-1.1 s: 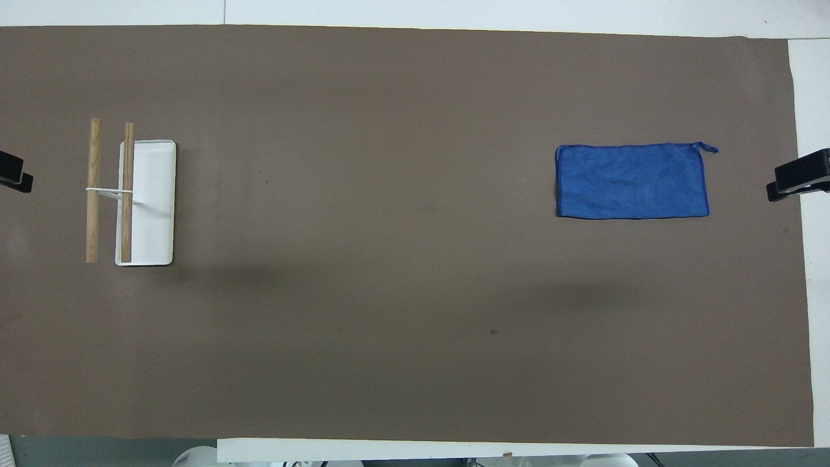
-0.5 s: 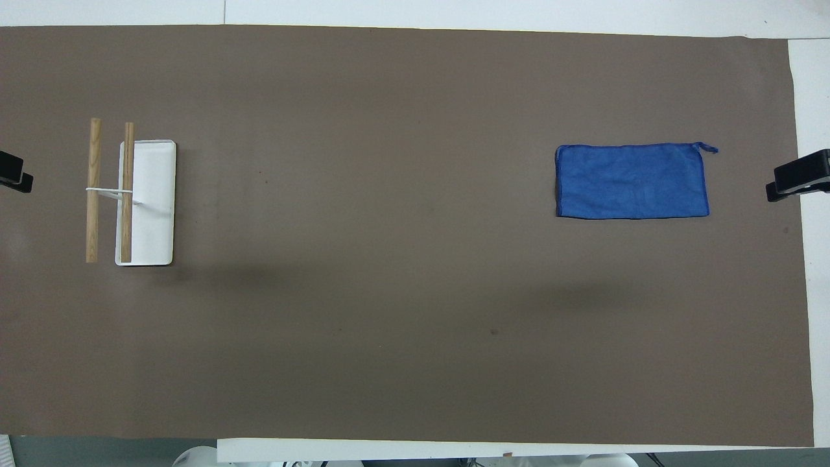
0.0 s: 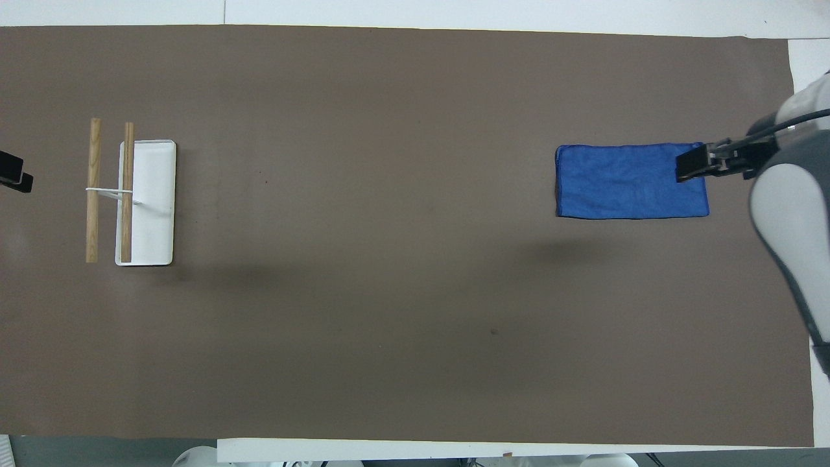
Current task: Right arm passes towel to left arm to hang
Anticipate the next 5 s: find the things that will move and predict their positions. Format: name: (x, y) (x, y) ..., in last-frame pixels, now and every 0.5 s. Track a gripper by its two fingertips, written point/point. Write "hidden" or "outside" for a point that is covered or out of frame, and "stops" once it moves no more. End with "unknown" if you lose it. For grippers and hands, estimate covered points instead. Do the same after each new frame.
blue towel: (633, 182) (633, 182) (633, 182) (630, 183) (593, 183) (463, 178) (341, 188) (320, 200) (315, 201) stops
robot's left gripper: (22, 183)/outside (22, 183)/outside (24, 183)/outside (21, 183)/outside (21, 183)/outside (73, 149)/(8, 178) (211, 127)/(183, 179) (286, 155)/(269, 209) (306, 173)/(294, 212) (292, 168)/(278, 205) (292, 173)/(279, 205)
robot's right gripper: (732, 170)/(671, 174) (658, 199)/(612, 201) (643, 199)/(603, 201) (630, 200)/(614, 202) (605, 190)/(603, 190) (462, 173)/(460, 171) (350, 175)/(349, 173) (336, 181)/(335, 179) (324, 185)/(323, 183) stops

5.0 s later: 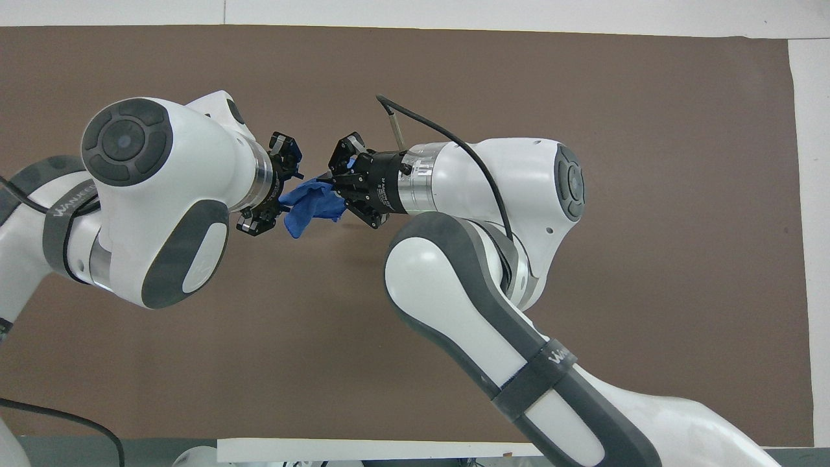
blue towel: (314, 204) (315, 204) (291, 209) (248, 219) (143, 185) (97, 186) (91, 194) (118, 202) (124, 204) stops
robot's left gripper: (292, 173)/(279, 205) (288, 189)/(287, 191) (284, 185)/(284, 186) (205, 193)/(204, 194) (64, 166)/(63, 167) outside outside outside outside outside (21, 175)/outside
robot's right gripper: (325, 185)/(324, 183) (325, 185)/(324, 183) (330, 188)/(324, 174) (468, 152)/(429, 122) (662, 129)/(605, 122) outside/(752, 182) outside/(767, 198) outside/(768, 206) outside/(756, 213) stops

